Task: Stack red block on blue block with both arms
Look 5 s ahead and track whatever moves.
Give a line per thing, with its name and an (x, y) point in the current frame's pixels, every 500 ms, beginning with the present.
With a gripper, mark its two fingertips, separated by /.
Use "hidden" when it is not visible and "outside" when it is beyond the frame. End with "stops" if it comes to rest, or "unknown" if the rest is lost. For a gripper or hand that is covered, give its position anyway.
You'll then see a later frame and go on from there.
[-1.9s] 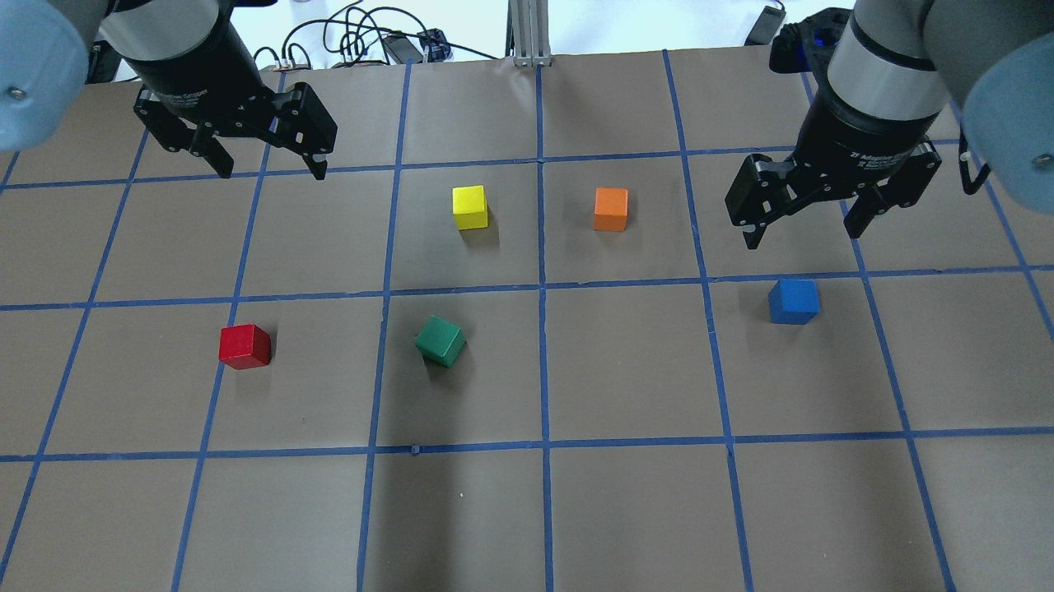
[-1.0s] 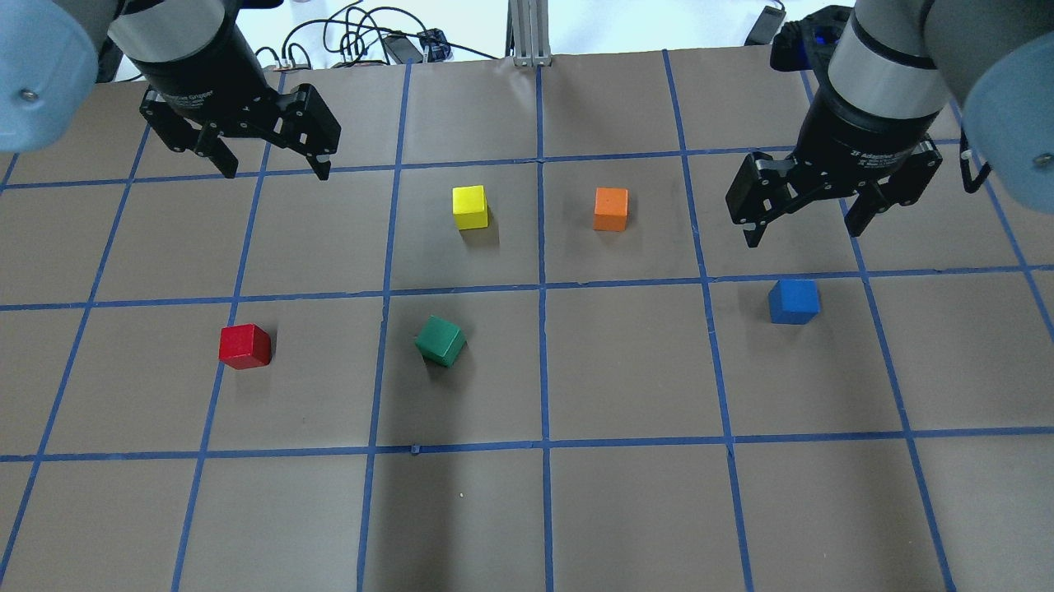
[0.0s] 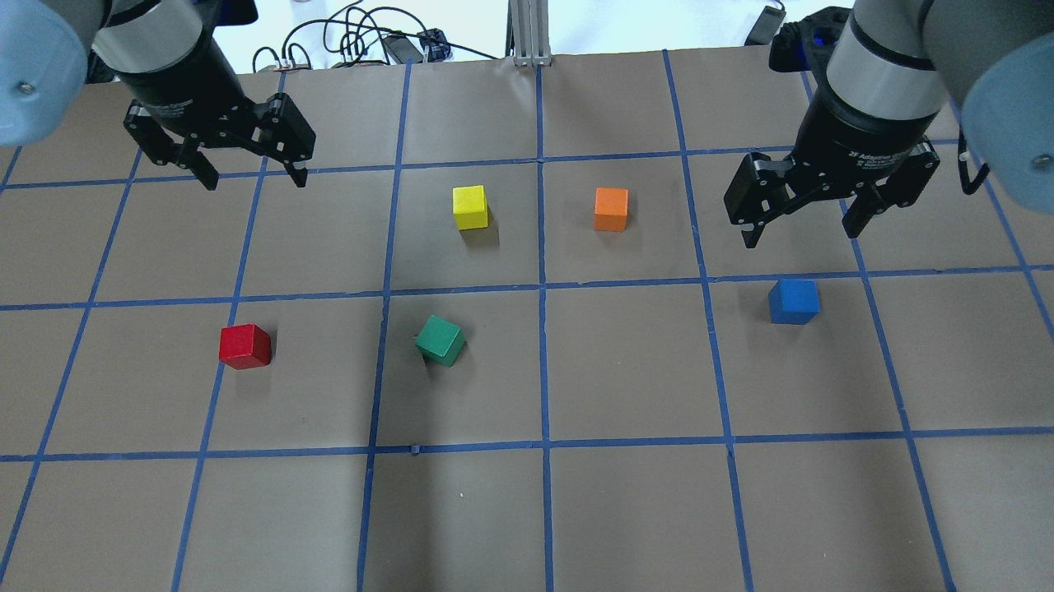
red block: (245, 345) (245, 345) (245, 345) (245, 345) (245, 345) (244, 342) (259, 321) (298, 298) (450, 285) (518, 278) (541, 278)
robot's left gripper: (204, 193)/(284, 188) (156, 247)/(227, 236) (162, 315)/(224, 305) (196, 340)/(253, 333) (220, 348)/(271, 341) (232, 341)/(263, 337) (239, 323)/(272, 318) (334, 280)/(369, 274) (443, 278)/(478, 274) (507, 271)/(541, 267) (524, 274)/(557, 270)

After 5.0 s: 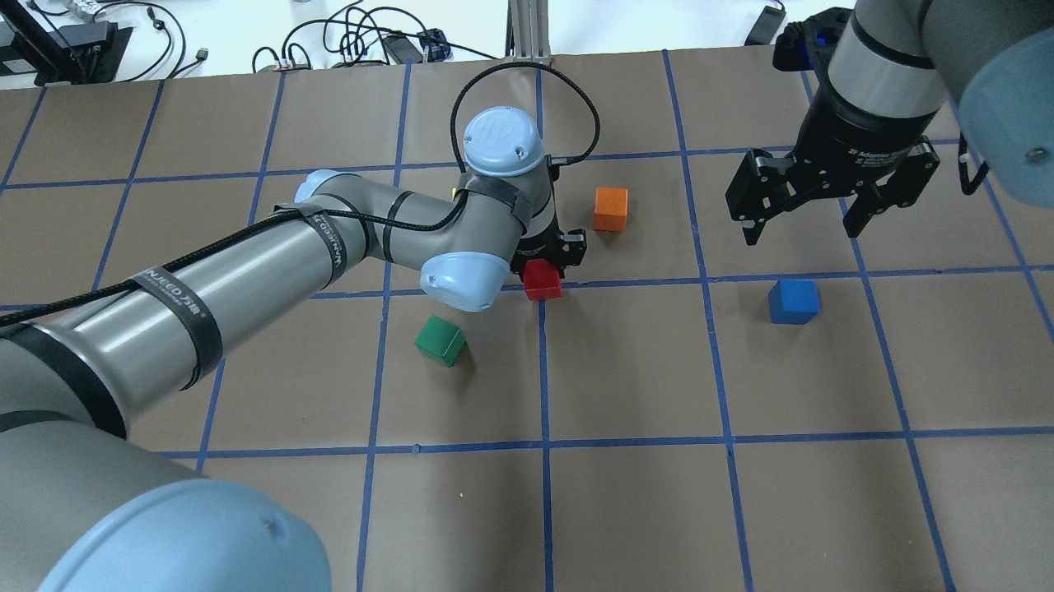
red block: (542, 278) (545, 279) (545, 280) (545, 280) (545, 280) (545, 280) (545, 280) (545, 280) (547, 281) (548, 274) (590, 235)
robot's left gripper: (525, 274)/(558, 270) (515, 263)/(563, 258) (413, 198)/(476, 189) (255, 167)/(334, 164) (201, 171)/(288, 173) (215, 178)/(299, 179) (221, 191)/(304, 193) stops
robot's right gripper: (752, 236)/(844, 230) (753, 236)/(845, 230) (736, 224)/(824, 217) (636, 207)/(707, 195) (560, 235)/(621, 217) (536, 261)/(592, 241) (527, 278)/(581, 259) (523, 285)/(577, 267) (526, 289)/(575, 272) (535, 284)/(566, 273) (585, 233)/(621, 225)

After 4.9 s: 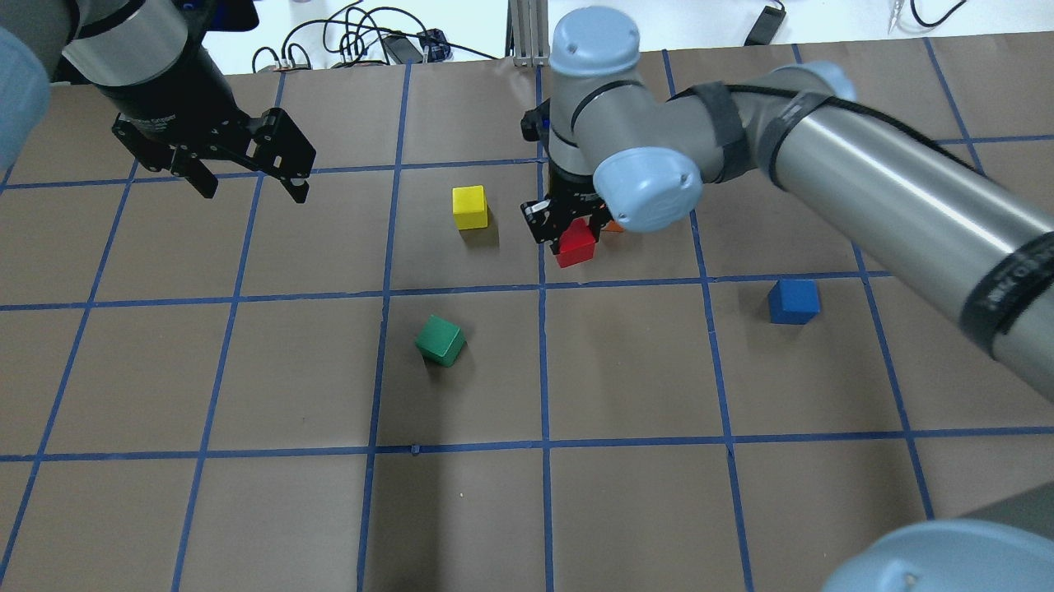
red block: (573, 242) (664, 217) (782, 233) (808, 257) (819, 272) (813, 276) (811, 279) (808, 285) stops
robot's right gripper: (564, 247)/(598, 237) (683, 210)/(722, 208) (771, 233)/(811, 232) (806, 260)/(845, 259) (808, 273)/(846, 271) (801, 276)/(839, 274) (798, 281)/(836, 280) (796, 289)/(833, 288) (787, 287)/(848, 284) (800, 262)/(869, 259) (792, 193)/(873, 189)

